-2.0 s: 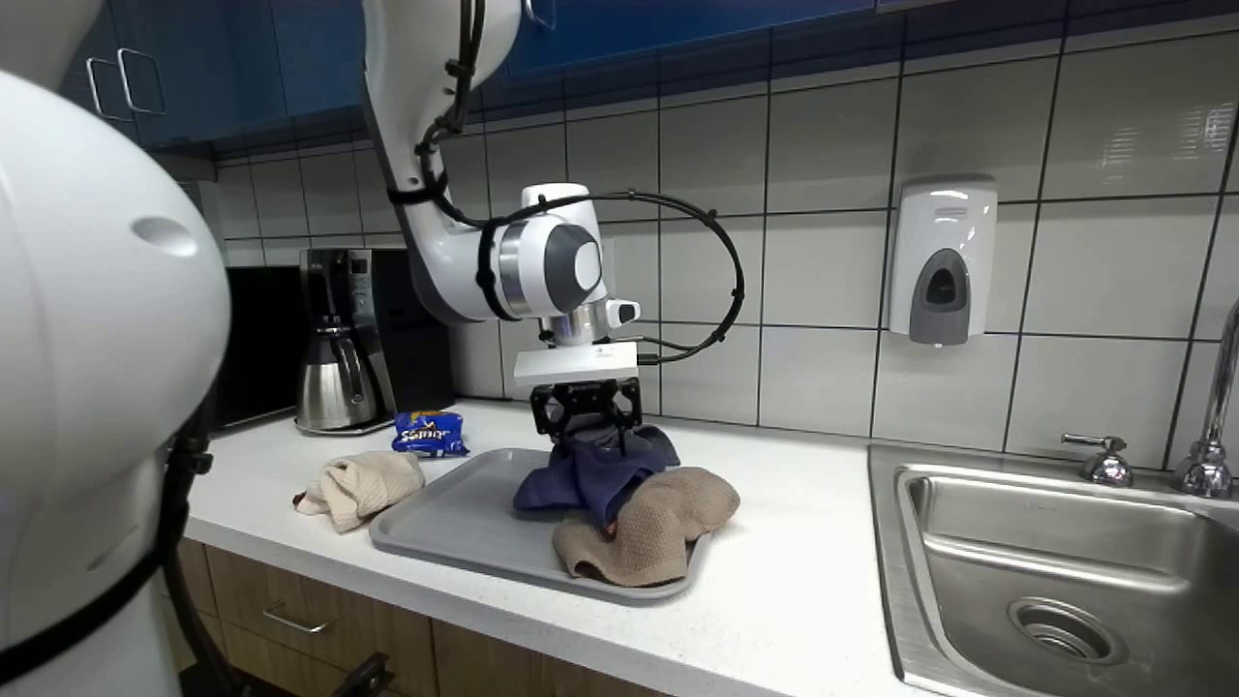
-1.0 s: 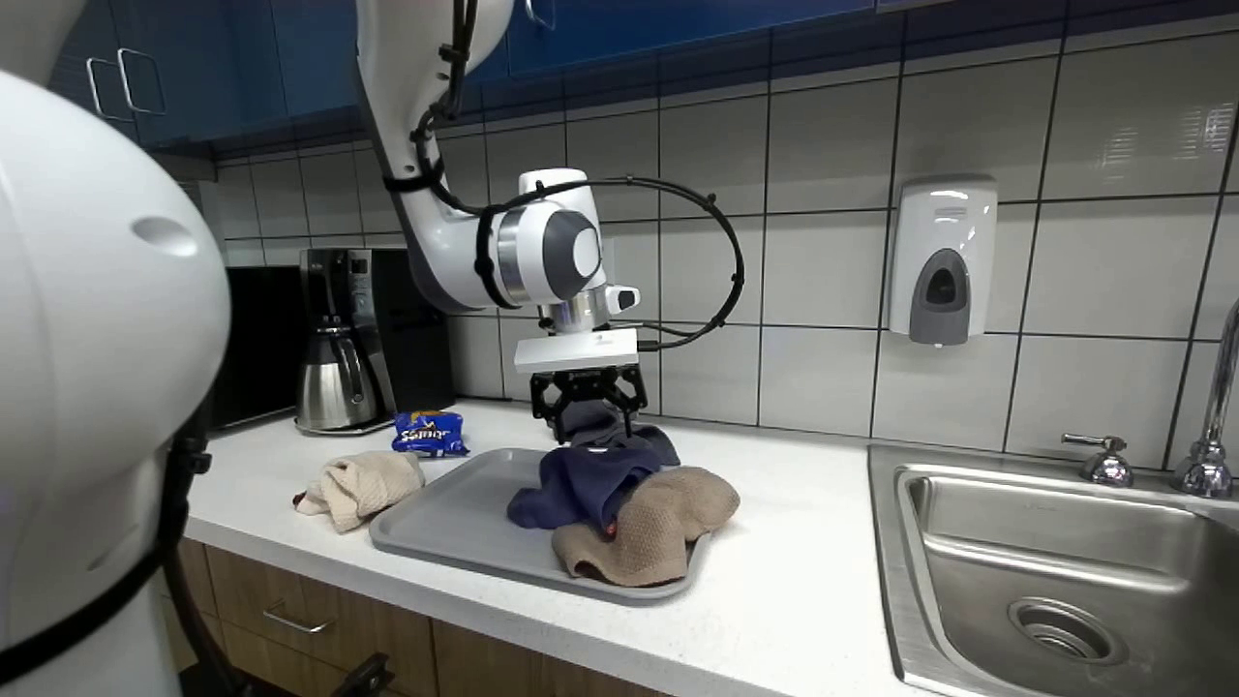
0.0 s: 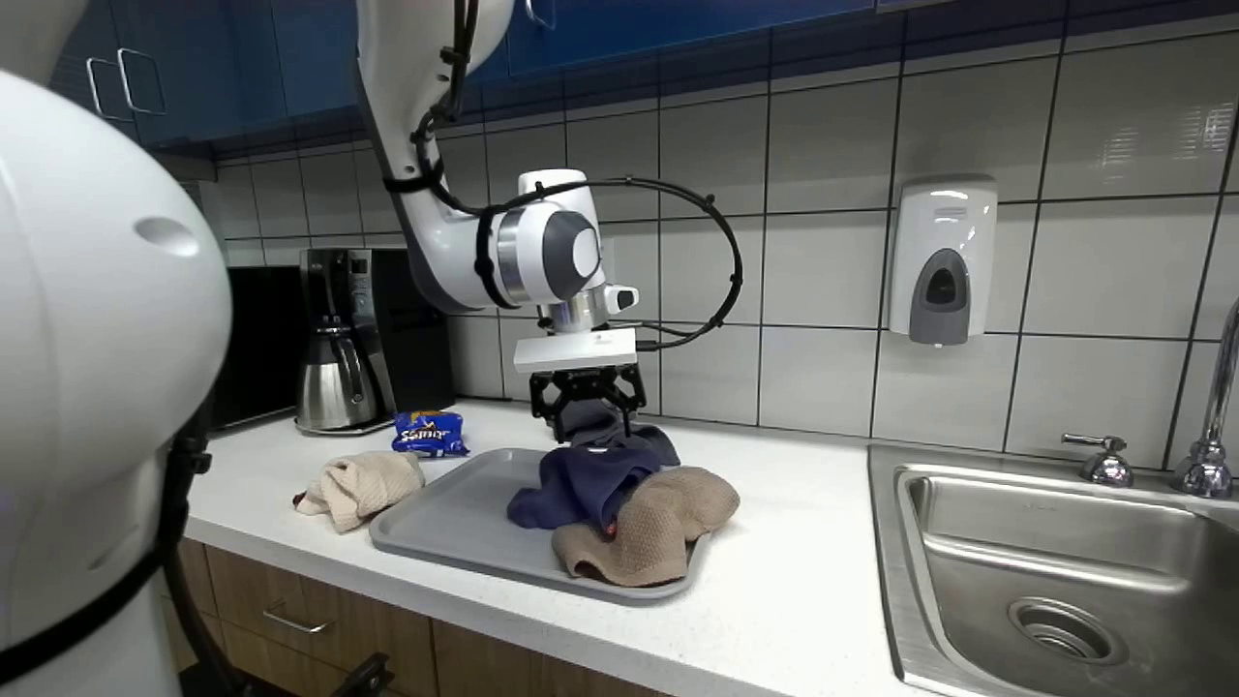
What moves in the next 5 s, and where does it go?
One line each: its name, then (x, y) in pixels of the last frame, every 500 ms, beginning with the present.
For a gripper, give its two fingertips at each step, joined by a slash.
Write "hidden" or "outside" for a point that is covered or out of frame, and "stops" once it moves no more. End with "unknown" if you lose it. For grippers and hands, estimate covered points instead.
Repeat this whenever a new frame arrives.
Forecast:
gripper: (625, 433)/(564, 441) (621, 413)/(563, 420) (622, 409)/(568, 415) (626, 408)/(576, 414) (629, 408)/(581, 414) (623, 409)/(576, 416) (621, 416)/(575, 422) (623, 422)/(578, 430) (626, 428)/(581, 437) (621, 432)/(592, 438) (609, 427)/(603, 429)

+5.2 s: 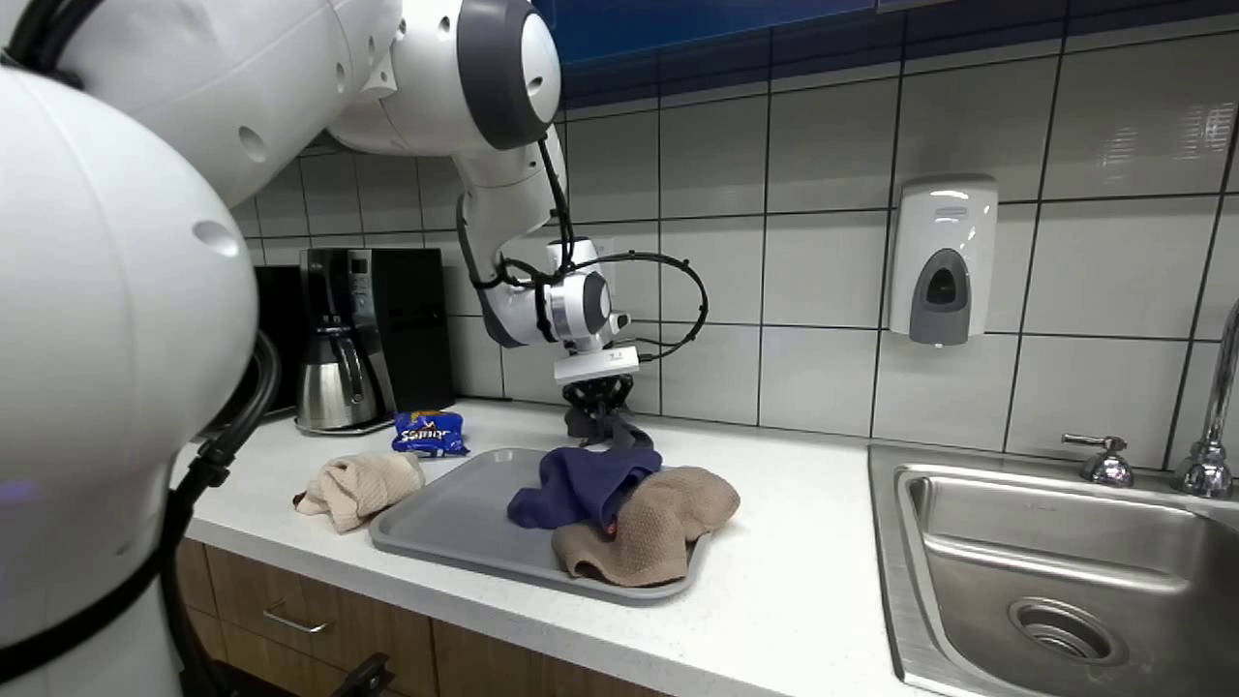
dark grey cloth: (608, 430) (606, 426) (602, 420) (591, 408) (573, 403) (556, 400) (536, 411) (530, 417) (528, 428) (527, 438) (530, 447)
gripper: (608, 425)/(603, 427) (608, 421)/(602, 423) (603, 410)/(597, 412) (592, 394)/(586, 396) (573, 389)/(567, 391) (557, 385)/(551, 387) (536, 395)/(530, 398) (532, 403)/(525, 406) (529, 414)/(522, 417) (527, 428)/(520, 431) (528, 446)/(521, 448)

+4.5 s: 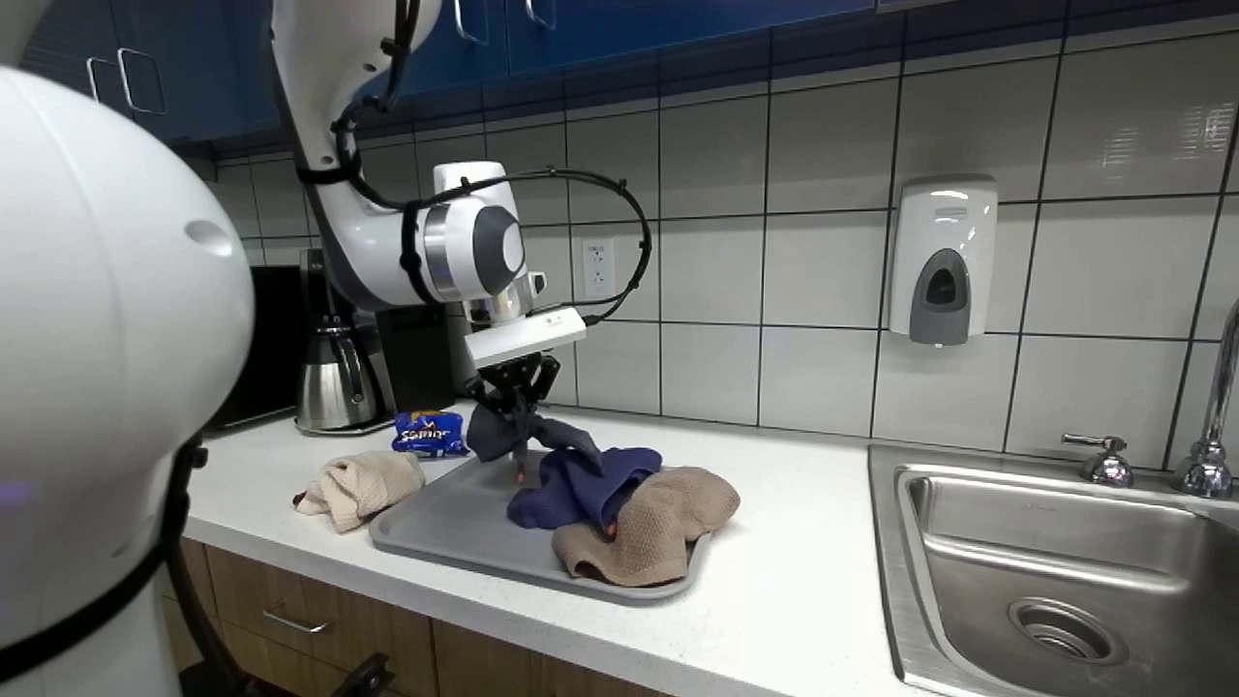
gripper: (527, 426)/(520, 429) (527, 445)/(520, 448) (535, 451)/(528, 454) (539, 449)/(526, 455) (555, 436)/(512, 454) (567, 425)/(514, 447) (566, 427)/(513, 449) (566, 427)/(513, 449) (565, 425)/(512, 447) (551, 421)/(498, 443) (533, 404)/(481, 428)

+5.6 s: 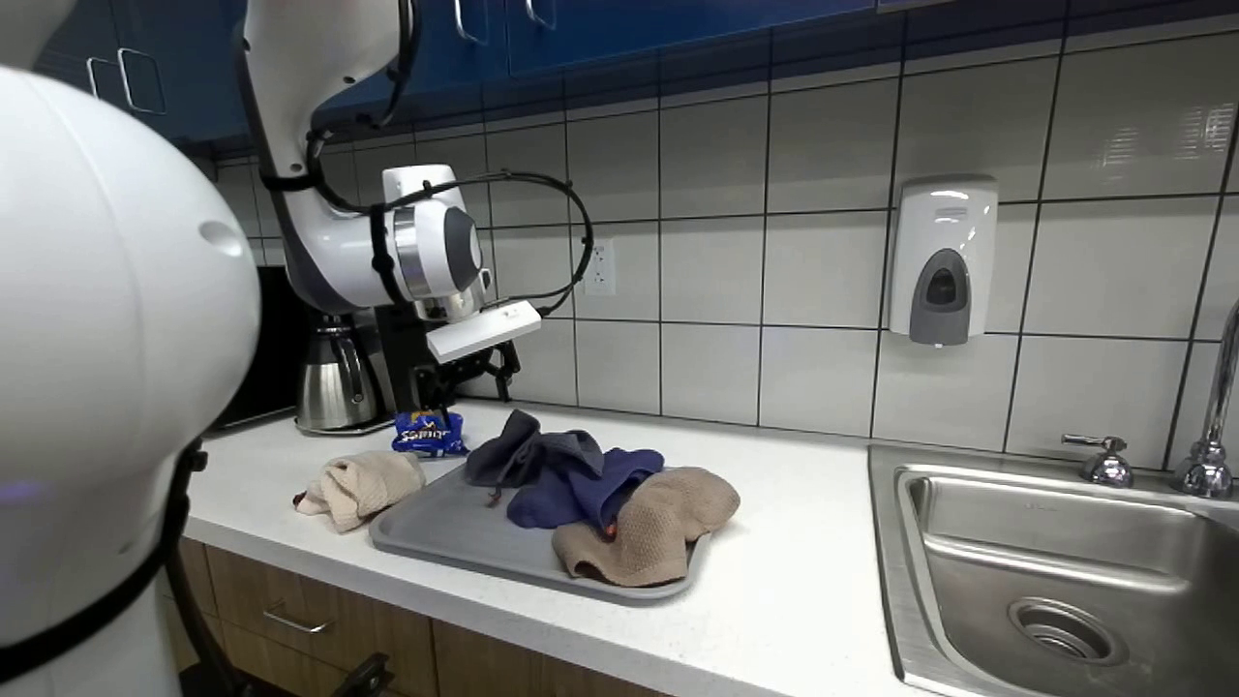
gripper: (501, 399)/(450, 425) (469, 398)/(420, 425) (423, 402)/(375, 431) (399, 412)/(351, 441) (391, 421)/(343, 450) (394, 435)/(345, 462) (385, 453)/(334, 479) (382, 465)/(332, 492) (396, 467)/(348, 493) (392, 471)/(344, 497) (385, 482)/(356, 499)

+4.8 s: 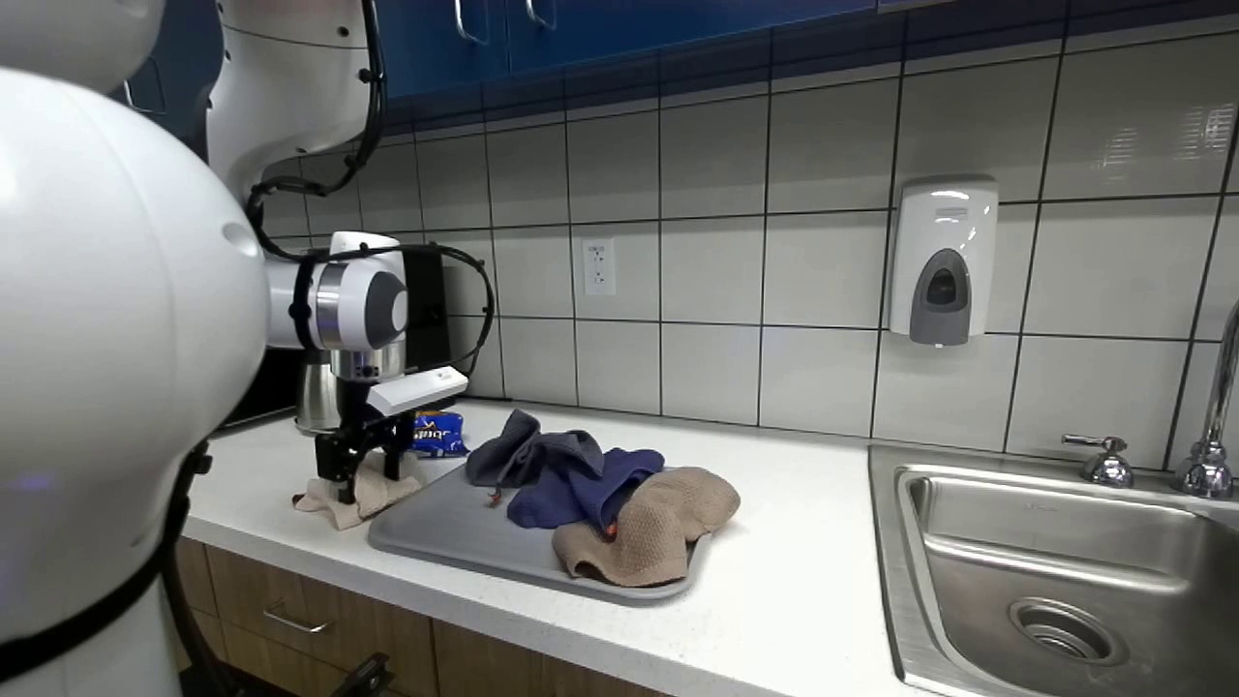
cream cloth: (360, 488) (362, 482) (365, 473) (371, 452) (394, 437) (419, 428) (430, 424) (435, 427) (457, 426) (458, 444) (466, 459)
gripper: (389, 477)/(349, 499) (379, 487)/(366, 495) (378, 471)/(373, 475) (390, 445)/(385, 449) (410, 427)/(406, 431) (436, 416)/(431, 419) (440, 413)/(435, 417) (444, 421)/(438, 425) (467, 420)/(460, 423) (465, 438)/(458, 441) (469, 454)/(462, 458)

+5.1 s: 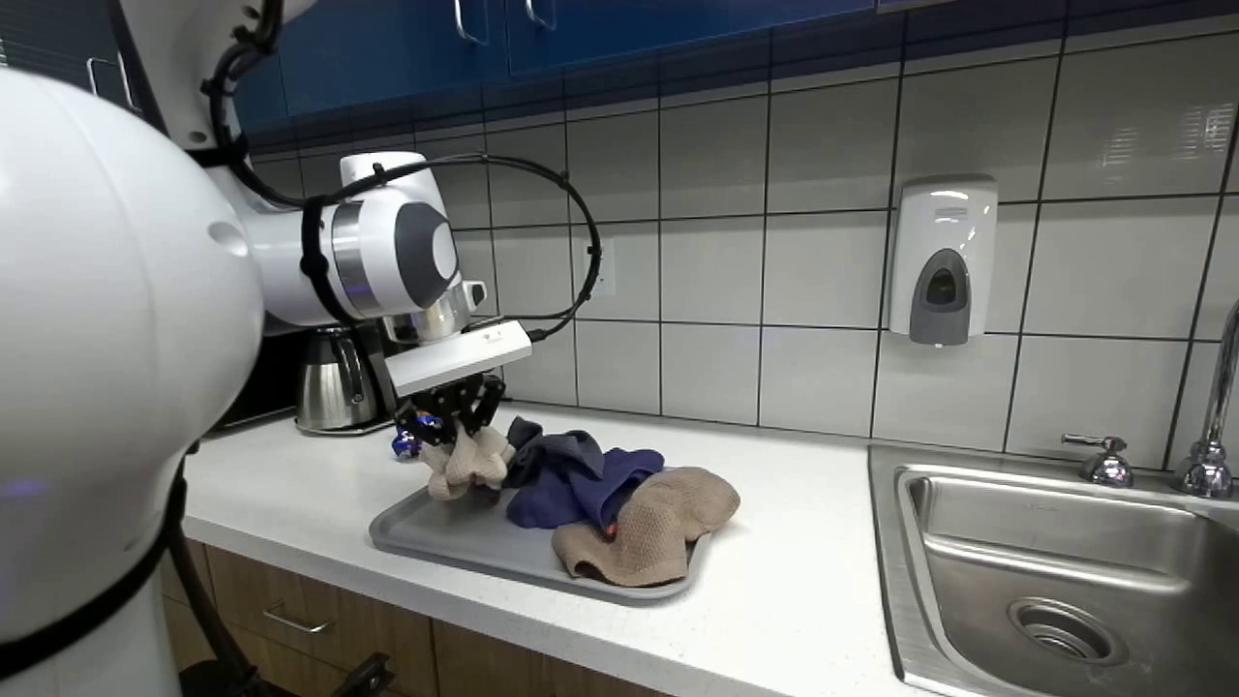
cream cloth: (467, 461) (468, 483) (468, 493) stops
gripper: (470, 457)/(463, 460) (473, 479)/(466, 482) (479, 484)/(456, 495) (494, 459)/(435, 487) (508, 420)/(445, 452) (536, 406)/(471, 437) (575, 405)/(508, 430) (612, 410)/(543, 432) (653, 407)/(581, 425) (694, 408)/(619, 421) (718, 404)/(643, 409)

